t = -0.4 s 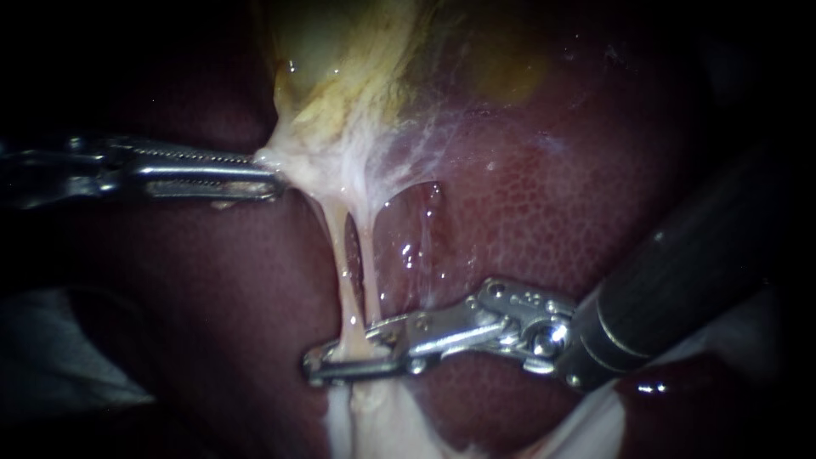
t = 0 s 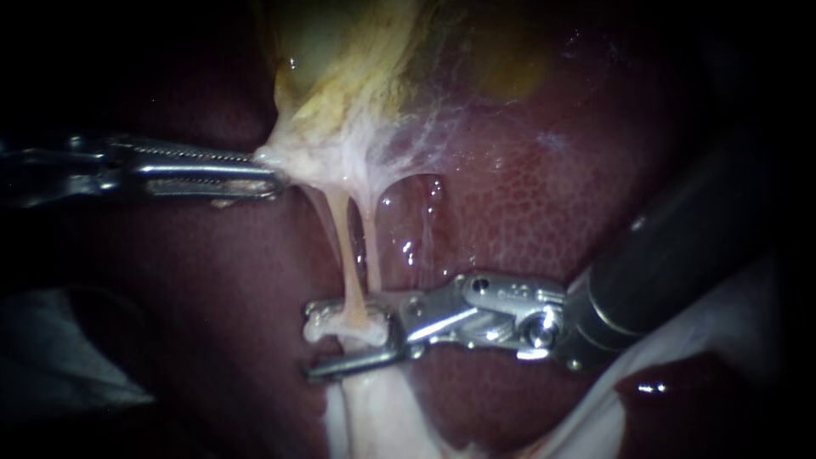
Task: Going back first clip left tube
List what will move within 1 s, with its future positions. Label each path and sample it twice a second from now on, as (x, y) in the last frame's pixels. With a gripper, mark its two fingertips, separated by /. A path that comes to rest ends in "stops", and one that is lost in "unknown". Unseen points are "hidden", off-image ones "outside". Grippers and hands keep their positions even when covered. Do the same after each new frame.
right gripper: (307, 310)/(310, 375) (357, 255)/(349, 330) (479, 226)/(478, 307)

